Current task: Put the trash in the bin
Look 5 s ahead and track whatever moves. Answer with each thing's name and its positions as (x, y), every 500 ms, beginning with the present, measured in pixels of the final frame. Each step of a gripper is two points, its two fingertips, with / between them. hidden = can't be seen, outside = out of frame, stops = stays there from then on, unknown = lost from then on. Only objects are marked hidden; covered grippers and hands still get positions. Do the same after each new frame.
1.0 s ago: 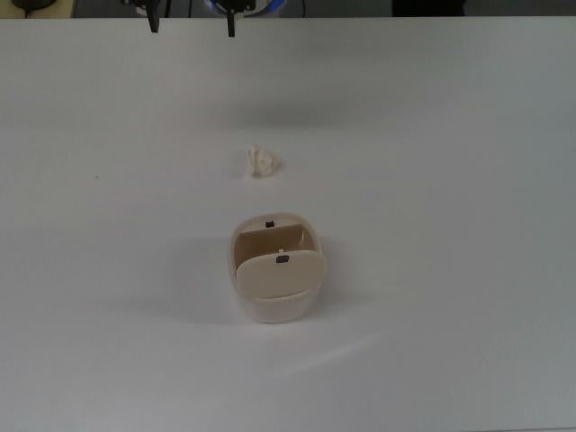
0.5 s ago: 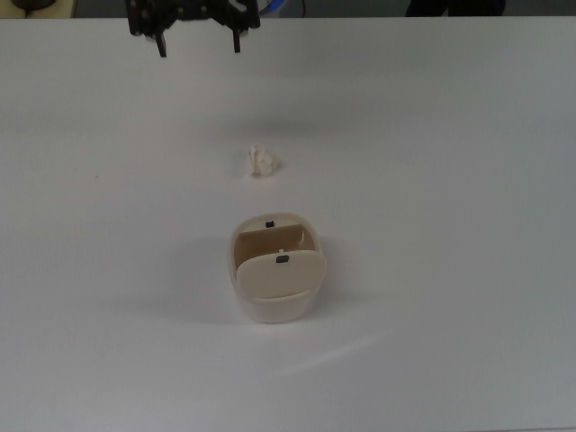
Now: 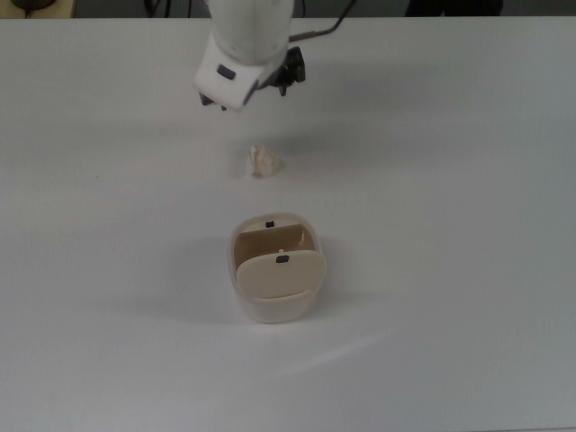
crumpled white paper ball: (263, 161) (263, 161) (263, 161) (257, 169) (256, 182) (256, 192) hidden hidden hidden hidden hidden
black two-finger gripper: (224, 110)/(283, 95) (238, 141)/(288, 129) (239, 156)/(279, 145) (241, 170)/(270, 162) (239, 184)/(270, 177) (236, 209)/(280, 203) (228, 211)/(291, 208) (207, 137)/(278, 138) (181, 55)/(258, 60) (163, 33)/(241, 39) (163, 33)/(241, 39)

